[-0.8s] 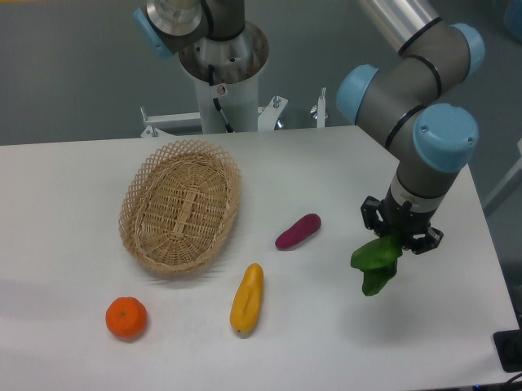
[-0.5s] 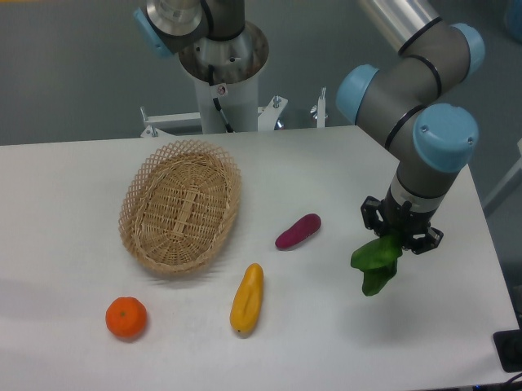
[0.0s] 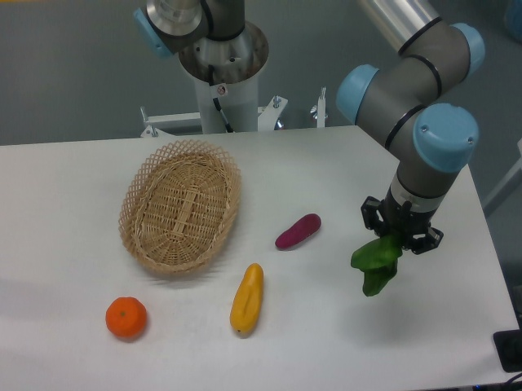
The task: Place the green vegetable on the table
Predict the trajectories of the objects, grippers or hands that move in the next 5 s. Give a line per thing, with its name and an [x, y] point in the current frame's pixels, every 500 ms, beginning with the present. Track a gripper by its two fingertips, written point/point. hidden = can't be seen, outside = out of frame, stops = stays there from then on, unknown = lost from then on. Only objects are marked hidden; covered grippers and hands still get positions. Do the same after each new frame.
green leafy bok choy: [383, 257] [370, 236] [358, 215] [340, 190] [322, 170] [306, 166] [302, 175] [306, 182] stops
gripper: [392, 248]/[384, 243] [389, 245]/[380, 240] [371, 212]/[363, 206] [356, 192]/[350, 186] [333, 169]/[328, 162] [319, 161]/[311, 152] [328, 171]/[306, 145] [356, 180]/[329, 152] [394, 208]/[360, 181] [415, 236]/[376, 208] [422, 255]/[381, 224]

